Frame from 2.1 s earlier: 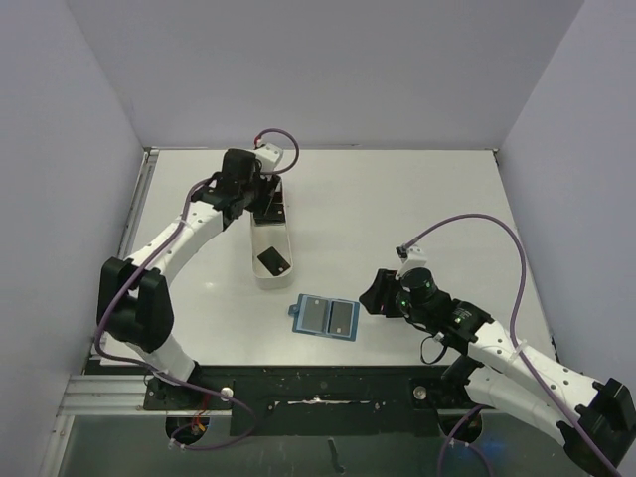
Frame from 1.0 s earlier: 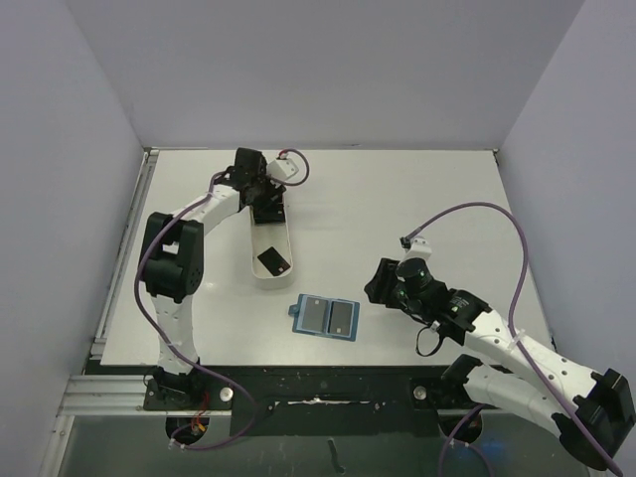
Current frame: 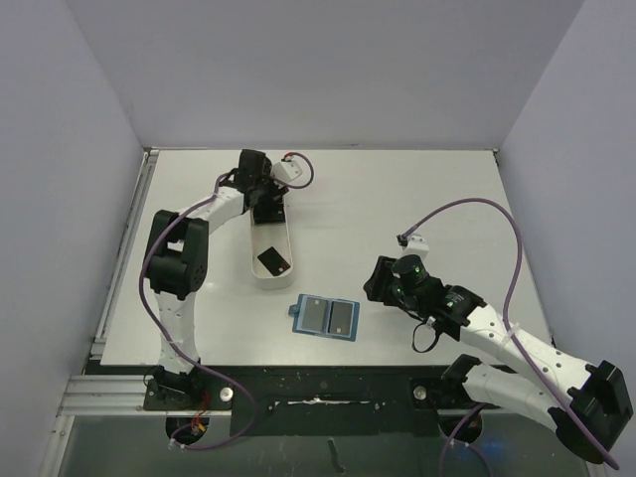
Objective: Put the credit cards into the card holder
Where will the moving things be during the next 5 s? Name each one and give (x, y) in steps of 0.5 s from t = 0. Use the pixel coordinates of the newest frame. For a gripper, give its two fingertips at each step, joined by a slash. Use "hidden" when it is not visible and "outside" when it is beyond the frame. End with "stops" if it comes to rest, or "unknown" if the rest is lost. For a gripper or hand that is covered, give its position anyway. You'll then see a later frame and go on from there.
black credit card: hidden hidden hidden hidden hidden (284, 174) (313, 239) (322, 264) (320, 268) (319, 273) (319, 278)
white oblong tray: (270, 235) (270, 235) (272, 229) (274, 222) stops
black credit card: (274, 261) (274, 261) (277, 256) (279, 250) stops
robot's left gripper: (257, 182)/(266, 195) (258, 186)/(263, 194) (259, 183)/(263, 191) (262, 186)/(263, 186) (265, 191)/(265, 191) (281, 176)/(281, 176) (309, 245)/(309, 245) (316, 270)/(316, 270) (314, 279)/(314, 279) (315, 285)/(315, 285) (314, 289)/(314, 289)
robot's right gripper: (366, 286)/(380, 288) (367, 285)/(381, 288) (366, 285)/(381, 287) (367, 286)/(381, 288) (366, 285)/(379, 287) (362, 277)/(375, 279) (354, 269)/(365, 271) (341, 261)/(346, 262) (332, 261)/(336, 262) (327, 265)/(330, 266) (327, 272)/(327, 272)

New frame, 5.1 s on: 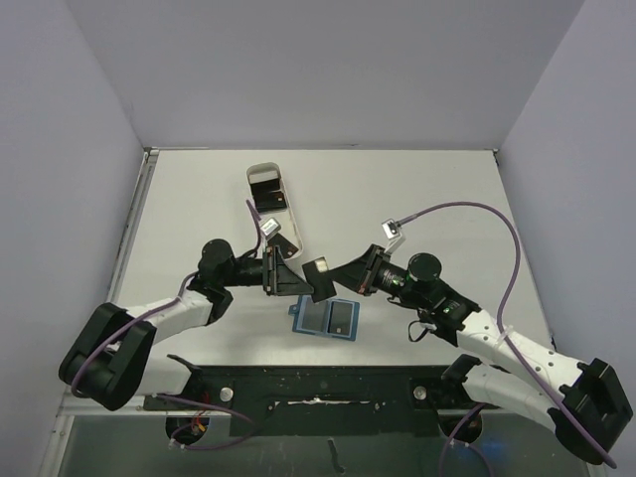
black credit card: (319, 279) (332, 288) (336, 299) (339, 310) stops
robot's left gripper: (314, 290)/(314, 290) (301, 286)/(305, 286) (297, 312)/(302, 312) (299, 326)/(302, 326) (302, 329)/(305, 329) stops
robot's right gripper: (327, 273)/(327, 273) (339, 283)/(339, 283) (344, 301)/(344, 301) (343, 303)/(343, 303) (344, 305)/(344, 305) (346, 308)/(346, 308) (346, 310)/(346, 310) (347, 309)/(347, 309) (345, 306)/(345, 306) (342, 306)/(342, 306) (337, 306)/(341, 307)

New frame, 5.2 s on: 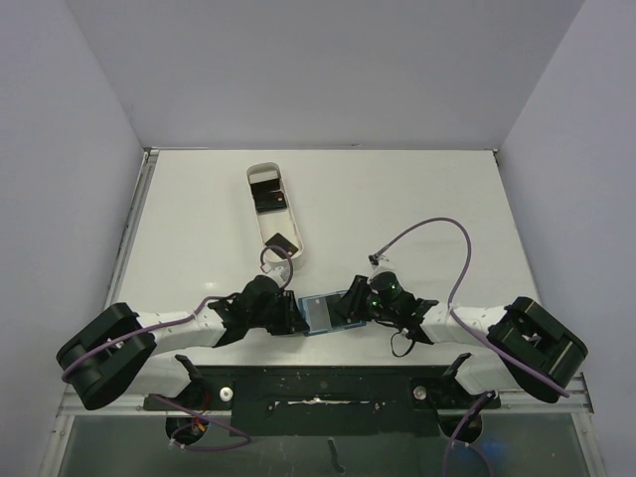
robot's left gripper: (305, 328)/(308, 328) (302, 326)/(306, 326) (302, 324)/(306, 324) (304, 323)/(308, 323) (305, 323)/(309, 322) (304, 319)/(308, 318) (297, 309)/(303, 308) stops
robot's right gripper: (336, 305)/(341, 306) (329, 306)/(336, 307) (326, 306)/(338, 308) (323, 309)/(333, 310) (321, 312)/(332, 311) (318, 309)/(330, 307) (321, 308)/(337, 306) (316, 306)/(332, 304) stops

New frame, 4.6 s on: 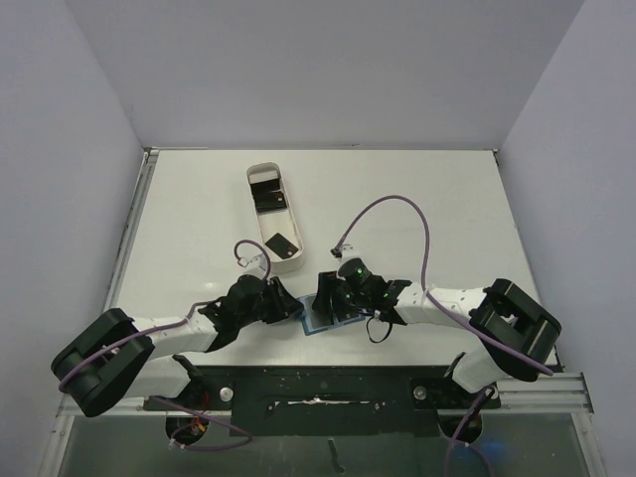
robot's left gripper: (296, 307)/(302, 306) (297, 308)/(303, 306) (299, 308)/(304, 307) (300, 307)/(306, 306) (297, 311)/(307, 311) (297, 316)/(305, 316) (300, 314)/(307, 314) (304, 313)/(310, 313) (307, 315)/(312, 314) (300, 316)/(305, 316) (298, 318)/(303, 318)
robot's right gripper: (315, 305)/(331, 303) (313, 306)/(327, 304) (314, 309)/(321, 307) (313, 309)/(328, 306) (329, 302)/(353, 302) (333, 308)/(359, 309) (335, 304)/(358, 308) (328, 297)/(345, 300) (324, 308)/(338, 309) (349, 311)/(349, 311) (356, 311)/(356, 311)

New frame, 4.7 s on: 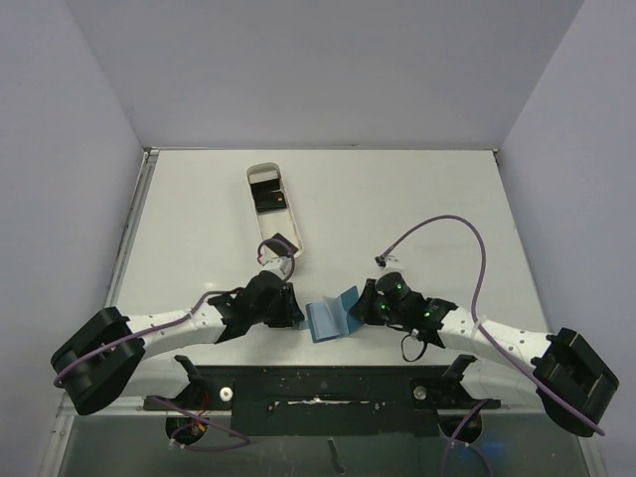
robot's left gripper: (298, 317)/(303, 317) (298, 321)/(303, 321) (305, 325)/(305, 325) (307, 323)/(307, 323) (308, 321)/(308, 321) (308, 321)/(308, 321) (315, 318)/(315, 318) (312, 311)/(315, 311) (309, 302)/(311, 302) (316, 306)/(317, 305) (317, 303)/(318, 303)
robot's right gripper: (351, 311)/(352, 311) (357, 311)/(358, 311) (339, 309)/(352, 310) (327, 315)/(337, 315) (324, 316)/(337, 316) (330, 315)/(334, 315) (325, 316)/(330, 316) (326, 316)/(331, 316) (326, 317)/(331, 316) (326, 318)/(332, 317) (320, 314)/(326, 313)

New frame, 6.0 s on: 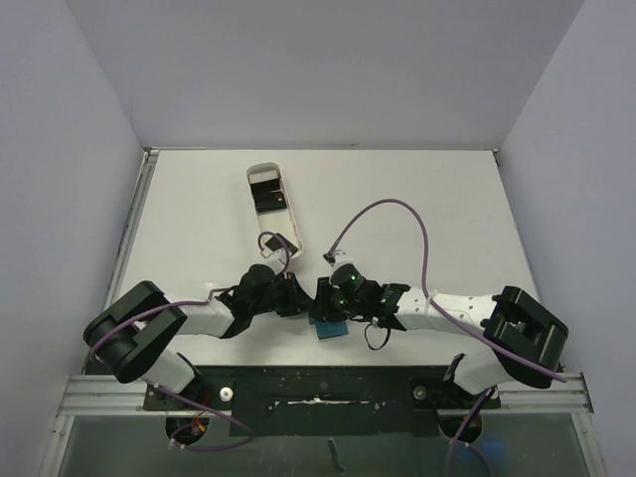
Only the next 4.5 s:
robot's left gripper: (316, 305)/(317, 305) (316, 305)/(317, 305) (315, 306)/(316, 306) (315, 306)/(316, 306) (315, 306)/(316, 306) (316, 306)/(317, 305) (316, 306)/(317, 306) (317, 306)/(318, 306) (317, 306)/(318, 306) (326, 296)/(327, 296)
robot's right gripper: (311, 313)/(315, 313) (312, 314)/(312, 314) (318, 313)/(318, 313) (325, 313)/(325, 313) (331, 313)/(331, 313) (331, 310)/(331, 310) stops

